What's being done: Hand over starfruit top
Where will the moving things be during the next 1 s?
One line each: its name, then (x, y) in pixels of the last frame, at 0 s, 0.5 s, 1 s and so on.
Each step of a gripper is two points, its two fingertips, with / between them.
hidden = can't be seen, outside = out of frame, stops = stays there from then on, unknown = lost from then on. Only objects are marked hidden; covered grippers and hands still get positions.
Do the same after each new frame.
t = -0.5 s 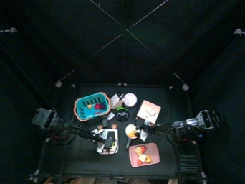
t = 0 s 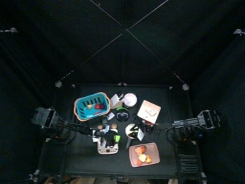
green starfruit top: (117, 138) (121, 132) (126, 128)
robot's left gripper: (119, 136)/(117, 144) (123, 128)/(122, 136) (126, 125)/(126, 133)
robot's right gripper: (128, 135)/(130, 129) (127, 128)/(130, 124) (127, 128)/(129, 124)

